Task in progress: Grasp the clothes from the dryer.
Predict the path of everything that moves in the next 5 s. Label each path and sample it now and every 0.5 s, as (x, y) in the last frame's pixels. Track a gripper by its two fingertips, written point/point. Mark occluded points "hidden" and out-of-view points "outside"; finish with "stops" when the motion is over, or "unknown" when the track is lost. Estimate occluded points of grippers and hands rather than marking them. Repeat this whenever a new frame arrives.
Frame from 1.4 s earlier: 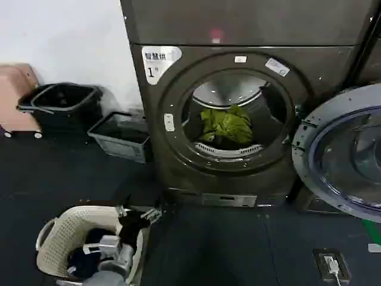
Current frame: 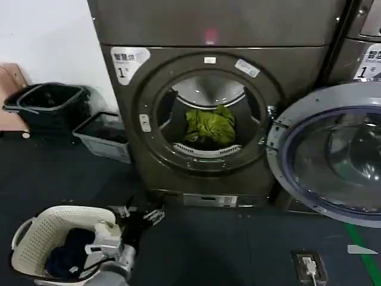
green garment: (210, 126) (201, 127) (191, 127) (186, 127) (186, 130) (185, 136) (186, 143) (188, 152) (186, 166) stops
robot gripper: (133, 195)/(163, 197) (133, 195)/(163, 196) (133, 194)/(163, 196) (134, 194)/(164, 197) (136, 192)/(166, 195) (138, 190)/(167, 193) (138, 190)/(168, 193) (139, 190)/(168, 194) (137, 189)/(166, 194) (142, 177)/(169, 181) (157, 149)/(180, 155)

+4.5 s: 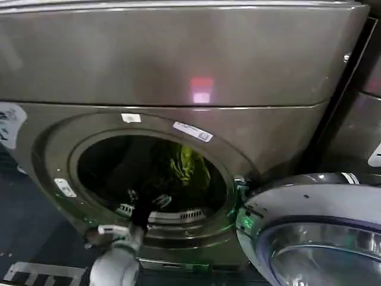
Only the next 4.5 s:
green garment: (186, 167) (186, 167) (186, 167) (188, 167) (189, 168) (189, 168) (190, 169) (188, 168) (180, 161) (171, 161)
robot gripper: (142, 177)/(169, 181) (157, 149)/(180, 155) (163, 138)/(184, 145) (167, 143)/(185, 151) (171, 149)/(186, 158) (173, 152)/(185, 160) (175, 154)/(182, 158) (176, 152)/(181, 154) (170, 142)/(174, 144) (161, 139)/(165, 141)

